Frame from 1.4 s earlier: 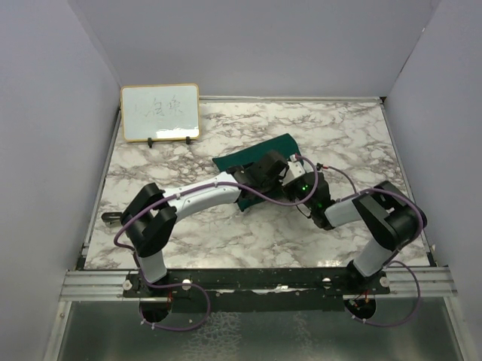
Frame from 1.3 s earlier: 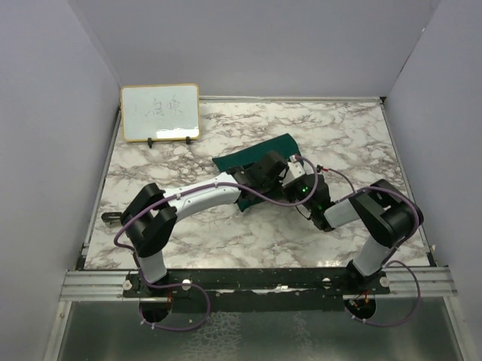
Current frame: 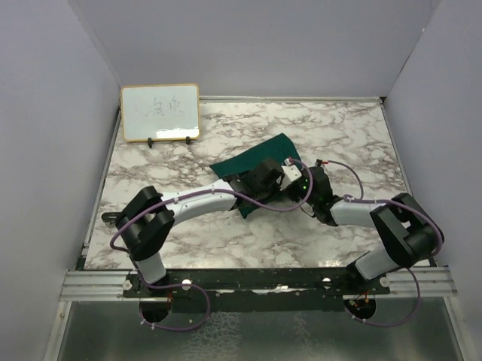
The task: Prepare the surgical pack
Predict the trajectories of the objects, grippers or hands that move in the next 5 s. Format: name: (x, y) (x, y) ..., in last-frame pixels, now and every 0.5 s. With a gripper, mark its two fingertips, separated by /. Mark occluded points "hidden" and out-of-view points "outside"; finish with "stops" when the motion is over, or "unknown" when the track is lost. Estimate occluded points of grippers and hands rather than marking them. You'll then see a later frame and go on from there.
robot's left gripper: (268, 193)/(268, 194) (268, 195)/(269, 196) (269, 197)/(274, 204) (271, 177)/(274, 180) (277, 191)/(278, 192) (273, 190)/(276, 192) (256, 191)/(261, 193) (244, 172)/(254, 174) (233, 176)/(244, 175) (210, 178)/(223, 174) (221, 189)/(232, 183)
robot's right gripper: (275, 182)/(278, 184) (303, 193)/(306, 195) (304, 157)/(306, 157) (277, 168)/(278, 169) (283, 182)/(283, 183) (289, 180)/(289, 180) (288, 180)/(288, 181) (291, 164)/(292, 166) (280, 171)/(281, 173) (292, 164)/(296, 167) (300, 154)/(313, 156)

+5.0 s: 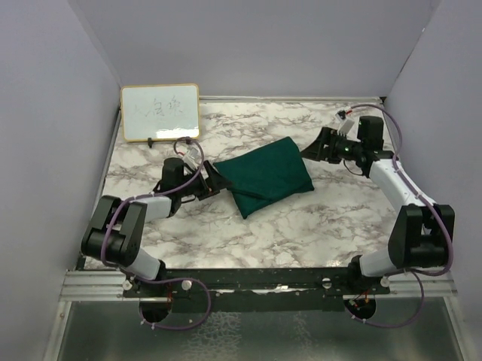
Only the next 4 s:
green cloth surgical pack: (267, 174) (267, 174) (287, 165) (303, 163) (319, 161) stops
robot's left gripper: (221, 190)/(232, 183) (237, 189)/(245, 184) (255, 171)/(261, 167) (284, 174)/(290, 171) (289, 164)/(297, 160) (265, 159)/(277, 156) (208, 111)/(232, 118) (145, 103)/(182, 112) (146, 107)/(182, 115)
robot's right gripper: (300, 154)/(313, 156) (301, 156)/(314, 158) (301, 158)/(314, 160) (305, 152)/(318, 152) (306, 153)/(319, 154) (307, 151)/(321, 150) (318, 136)/(339, 126) (358, 143)/(394, 126) (357, 140)/(394, 126)

